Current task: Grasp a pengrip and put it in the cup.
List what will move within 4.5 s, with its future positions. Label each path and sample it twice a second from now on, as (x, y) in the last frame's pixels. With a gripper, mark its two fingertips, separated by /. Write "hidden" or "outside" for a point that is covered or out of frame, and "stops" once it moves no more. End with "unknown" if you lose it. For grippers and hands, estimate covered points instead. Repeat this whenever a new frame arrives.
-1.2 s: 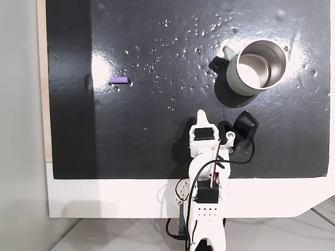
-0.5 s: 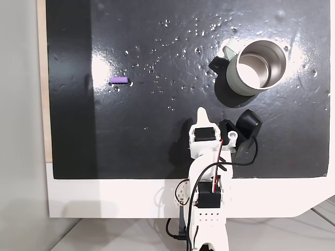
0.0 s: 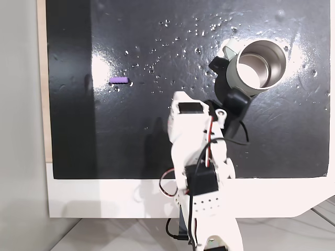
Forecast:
purple pen grip: (119, 80) hidden hidden hidden hidden hidden hidden hidden hidden (271, 66)
gripper: (175, 92)/(175, 92) (143, 77)/(143, 77) (119, 74)/(120, 67) (115, 81)/(117, 67) (120, 84)/(122, 71) (119, 84)/(119, 83) (118, 75)/(118, 74) (148, 81)/(148, 80) (221, 85)/(221, 84) (275, 61)/(275, 60)

